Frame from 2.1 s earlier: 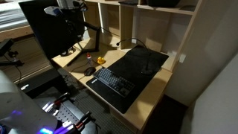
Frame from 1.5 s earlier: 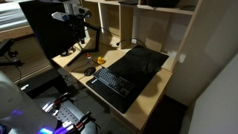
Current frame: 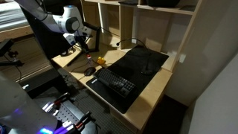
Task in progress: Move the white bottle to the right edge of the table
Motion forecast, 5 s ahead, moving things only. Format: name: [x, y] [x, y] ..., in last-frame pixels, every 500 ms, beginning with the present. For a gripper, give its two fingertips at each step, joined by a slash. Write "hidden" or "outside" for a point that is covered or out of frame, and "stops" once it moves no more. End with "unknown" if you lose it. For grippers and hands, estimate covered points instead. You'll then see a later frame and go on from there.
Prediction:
white bottle with red cap: [90, 60] [90, 60] [90, 60] [90, 60] [90, 60] [90, 60] [90, 60] [90, 59] [91, 50] [96, 48] [106, 48]
gripper: [88, 53]/[83, 48] [88, 55]/[84, 50] [88, 58]/[85, 53] [89, 59]/[86, 54] [91, 59]/[87, 54] [90, 59]/[87, 54] [90, 59]/[88, 56] [89, 58]/[88, 56] [89, 46]/[88, 45] [87, 38]/[86, 36] [107, 45]/[107, 43]

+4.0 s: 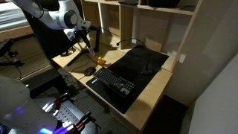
white bottle with red cap: [91, 50] [96, 48] [106, 48] [120, 58] [130, 67] [140, 77] [149, 80] [154, 78] [157, 73] [154, 74] [152, 76]
gripper: [89, 46]/[88, 45] [87, 38]/[86, 36] [107, 45]/[107, 43] [111, 48]/[111, 45] [133, 65]/[135, 62] [139, 72]/[141, 69] [150, 79]/[153, 77] [151, 75]/[154, 73] [157, 67]/[160, 66] [152, 69]/[155, 67] [150, 72]/[153, 71]

